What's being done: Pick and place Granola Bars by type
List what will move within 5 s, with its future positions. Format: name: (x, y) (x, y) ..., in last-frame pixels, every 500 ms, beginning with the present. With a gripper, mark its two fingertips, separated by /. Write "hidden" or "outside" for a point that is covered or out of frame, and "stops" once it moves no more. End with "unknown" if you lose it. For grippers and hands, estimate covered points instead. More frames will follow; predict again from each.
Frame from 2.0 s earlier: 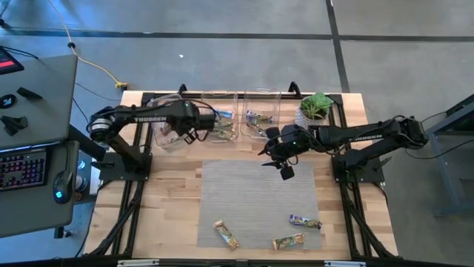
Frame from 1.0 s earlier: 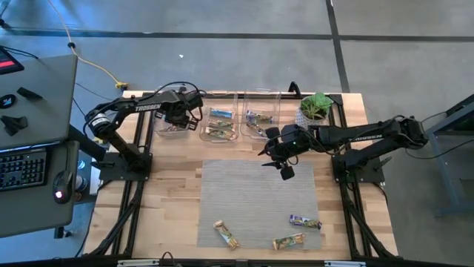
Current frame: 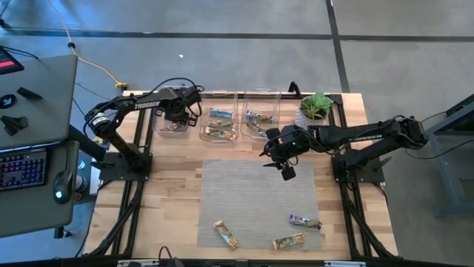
purple granola bar: (305, 222) (305, 222) (305, 222) (305, 222) (305, 222) (305, 223) (304, 224) (294, 203) (274, 157) (258, 117) (257, 117)
robot's left gripper: (175, 118)/(180, 120) (177, 115)/(186, 117) (179, 98)/(188, 101) (216, 110)/(223, 118) (223, 131)/(230, 139) (223, 141)/(231, 149) (225, 139)/(233, 146) (225, 138)/(233, 145) (227, 144)/(234, 152) stops
robot's right gripper: (263, 166)/(260, 157) (263, 166)/(260, 157) (263, 166)/(260, 158) (279, 195)/(274, 187) (306, 222)/(303, 213) (305, 230)/(303, 222) (304, 229)/(303, 221) (301, 226)/(301, 225) (268, 153)/(269, 151) (257, 113)/(258, 111) (259, 115)/(259, 114)

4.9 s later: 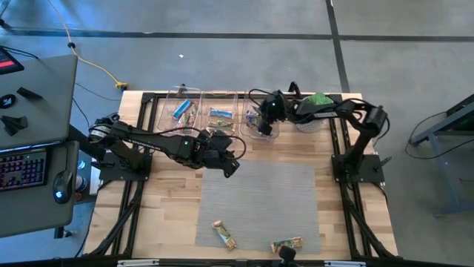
green and tan granola bar: (287, 244) (287, 244) (287, 244) (287, 244) (287, 244) (287, 243) (288, 247) (270, 189) (241, 124) (232, 115) (228, 118)
robot's left gripper: (226, 143)/(234, 150) (227, 143)/(234, 150) (226, 143)/(234, 150) (228, 147)/(235, 154) (231, 150)/(238, 157) (230, 149)/(238, 156) (230, 148)/(238, 156) (230, 147)/(237, 155) (218, 126)/(226, 134) stops
robot's right gripper: (258, 115)/(259, 113) (254, 115)/(256, 109) (262, 139)/(262, 130) (291, 220)/(286, 212) (298, 247)/(294, 239) (293, 247)/(290, 239) (294, 249)/(293, 248) (280, 201)/(279, 200) (251, 125)/(251, 123) (236, 113)/(236, 111) (226, 118)/(226, 114)

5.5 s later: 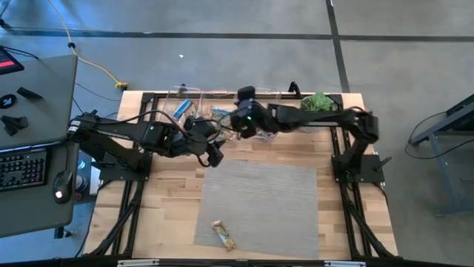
green and tan granola bar: (224, 235) (224, 235) (224, 235) (224, 235) (224, 235) (224, 235) (224, 236) (226, 236) (228, 235) (230, 234) (242, 186)
robot's left gripper: (218, 130)/(225, 139) (222, 147)/(227, 156) (229, 162)/(233, 170) (238, 146)/(243, 154) (240, 170)/(243, 179) (230, 220)/(228, 230) (221, 223)/(219, 235) (225, 224)/(220, 234) (225, 226)/(220, 236) (226, 225)/(223, 230) (233, 177)/(232, 183)
robot's right gripper: (235, 109)/(235, 104) (268, 116)/(269, 109) (281, 150)/(279, 143) (274, 152)/(272, 146) (273, 161)/(271, 155) stops

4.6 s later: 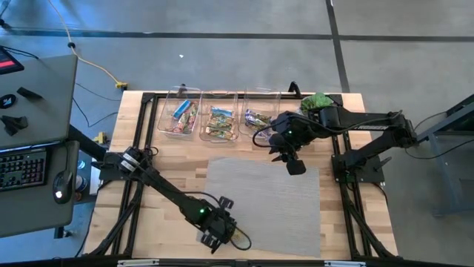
green and tan granola bar: (230, 234) (245, 175) (228, 116) (224, 115) stops
robot's left gripper: (228, 221)/(225, 227) (228, 161)/(227, 166) (213, 110)/(215, 115) (216, 113)/(219, 116) (216, 109)/(220, 115) (201, 95)/(206, 102) (186, 114)/(189, 124) (180, 134)/(181, 143) (184, 143)/(184, 152) (188, 148)/(187, 158) (188, 150)/(188, 159)
robot's right gripper: (272, 161)/(270, 155) (272, 161)/(270, 155) (272, 161)/(270, 155) (272, 161)/(270, 155) (272, 161)/(270, 155) (291, 139)/(290, 132) (304, 147)/(303, 140) (310, 149)/(309, 143) (303, 154)/(303, 148) (298, 158)/(298, 152) (297, 159)/(296, 154)

